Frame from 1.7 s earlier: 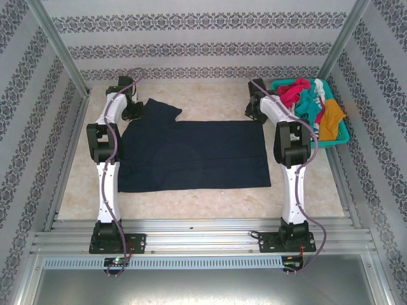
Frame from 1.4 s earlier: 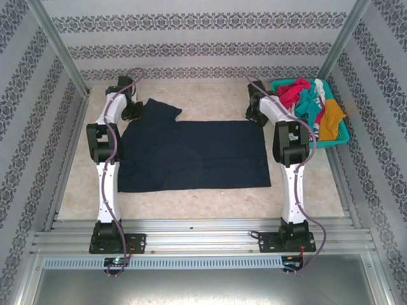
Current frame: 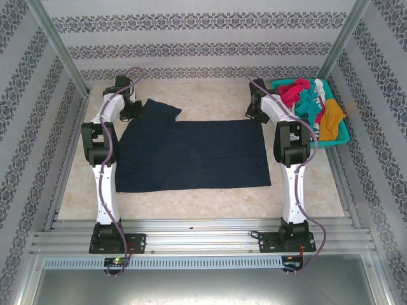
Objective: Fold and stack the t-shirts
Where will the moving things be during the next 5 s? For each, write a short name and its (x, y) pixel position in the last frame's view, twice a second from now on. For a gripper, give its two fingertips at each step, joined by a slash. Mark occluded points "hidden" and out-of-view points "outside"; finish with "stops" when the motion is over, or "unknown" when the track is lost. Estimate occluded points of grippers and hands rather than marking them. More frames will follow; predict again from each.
navy t-shirt: (187, 152) (188, 155) (189, 158) (189, 160) (189, 163) (189, 167) (188, 168) (188, 168) (188, 169) (188, 169) (188, 152)
left gripper: (139, 116)/(140, 113) (135, 122)/(136, 120) (131, 129)/(132, 126) (127, 135)/(128, 133) (123, 144)/(124, 142) (121, 156)/(121, 153) (121, 166)/(121, 163) (119, 174)/(122, 169) (122, 173)/(128, 164) (130, 169)/(137, 161) (138, 129)/(144, 122)
right gripper: (251, 120)/(249, 118) (255, 125)/(253, 123) (259, 131)/(257, 128) (262, 136)/(261, 134) (265, 140)/(263, 138) (265, 154)/(263, 151) (264, 164)/(262, 161) (264, 171)/(260, 167) (257, 168)/(252, 160) (239, 163)/(234, 156) (231, 166)/(227, 160)

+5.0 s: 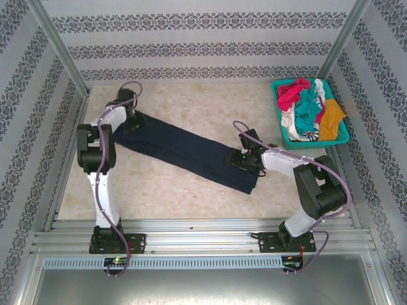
navy t-shirt: (188, 152) (185, 149) (182, 146) (181, 145) (188, 144) (219, 142) (226, 141) (226, 142) (220, 142) (212, 143) (205, 144)
left gripper: (138, 129)/(144, 122) (140, 123)/(146, 116) (141, 118)/(148, 110) (142, 129)/(149, 121) (150, 142)/(156, 134) (185, 144)/(187, 135) (223, 180)/(229, 172) (230, 188)/(237, 182) (220, 185)/(226, 179) (208, 182)/(214, 175) (196, 179)/(201, 170)
right gripper: (231, 166)/(227, 160) (209, 149)/(205, 141) (186, 131)/(184, 121) (174, 126)/(172, 117) (174, 123)/(172, 115) (209, 116)/(208, 110) (219, 115)/(218, 109) (224, 112)/(225, 103) (223, 121)/(223, 111) (221, 134)/(219, 123) (219, 146)/(216, 135)

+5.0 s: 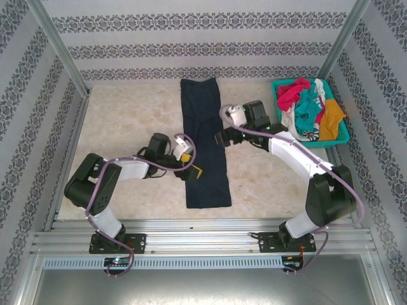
navy t-shirt: (205, 144) (205, 144) (205, 144) (205, 146) (205, 142) (204, 134) (204, 131) (204, 127) (203, 124) stops
left gripper: (196, 179)/(201, 170) (185, 164)/(188, 155) (179, 160)/(182, 150) (177, 163)/(181, 152) (172, 165)/(177, 154) (166, 168)/(171, 156) (164, 174)/(169, 162) (162, 179)/(168, 168) (162, 181)/(167, 170) (163, 177)/(169, 166) (164, 173)/(170, 160)
right gripper: (219, 146)/(216, 135) (214, 189)/(213, 180) (213, 211)/(213, 201) (213, 211)/(213, 205) (214, 196)/(214, 193) (215, 174)/(215, 171) (213, 157)/(213, 154) (211, 139)/(211, 136) (210, 135)/(211, 131) (205, 134)/(208, 127) (205, 149)/(208, 140)

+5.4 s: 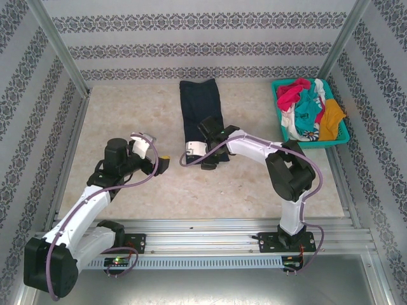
navy t-shirt: (203, 123) (203, 123) (205, 128) (207, 141) (208, 147) (209, 148) (208, 152) (208, 152) (208, 149) (208, 147) (209, 146)
left gripper: (165, 170)/(170, 158) (164, 171)/(169, 158) (169, 165)/(171, 153) (180, 142)/(179, 132) (187, 129)/(185, 119) (189, 128)/(187, 123) (189, 135)/(188, 132) (188, 143)/(187, 140) stops
right gripper: (208, 170)/(210, 159) (210, 166)/(210, 160) (211, 169)/(211, 166) (215, 181)/(215, 177) (218, 185)/(218, 182) (219, 187)/(219, 183) (218, 177)/(218, 174) (215, 158)/(215, 155) (211, 136)/(211, 133) (210, 128)/(210, 125) (210, 128)/(210, 125)

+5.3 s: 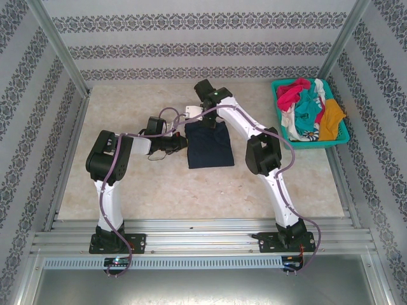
navy t-shirt: (209, 145) (209, 144) (209, 144) (208, 143) (207, 143) (207, 142) (203, 143) (202, 144) (195, 147) (168, 153) (152, 155)
left gripper: (188, 146)/(187, 139) (191, 143)/(190, 135) (194, 140)/(193, 130) (197, 137)/(196, 127) (202, 139)/(201, 130) (204, 138)/(203, 128) (206, 137)/(205, 127) (222, 141)/(224, 130) (225, 154)/(229, 142) (197, 159)/(202, 149) (179, 154)/(182, 144)
right gripper: (210, 128)/(210, 125) (211, 128)/(210, 122) (212, 128)/(210, 120) (213, 127)/(212, 117) (217, 122)/(217, 114) (215, 128)/(214, 117) (218, 133)/(218, 123) (241, 140)/(243, 129) (255, 147)/(257, 135) (251, 149)/(253, 137) (246, 146)/(248, 134)

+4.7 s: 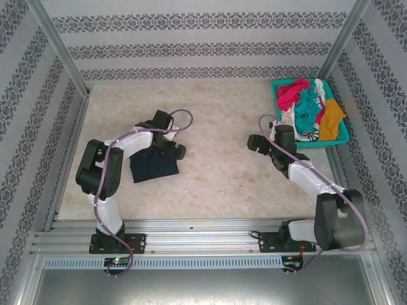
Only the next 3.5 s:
navy t-shirt: (153, 156) (154, 155) (149, 146) (124, 137) (107, 137) (104, 140) stops
left gripper: (181, 159)/(185, 149) (174, 153)/(177, 146) (163, 146)/(166, 141) (139, 138)/(142, 134) (134, 141)/(136, 132) (142, 159)/(143, 147) (146, 160)/(146, 148) (148, 158)/(148, 145)
right gripper: (248, 148)/(250, 137) (246, 145)/(247, 133) (244, 143)/(246, 132) (243, 141)/(245, 129) (242, 140)/(243, 128) (252, 147)/(253, 134) (261, 148)/(262, 135) (261, 147)/(262, 134)

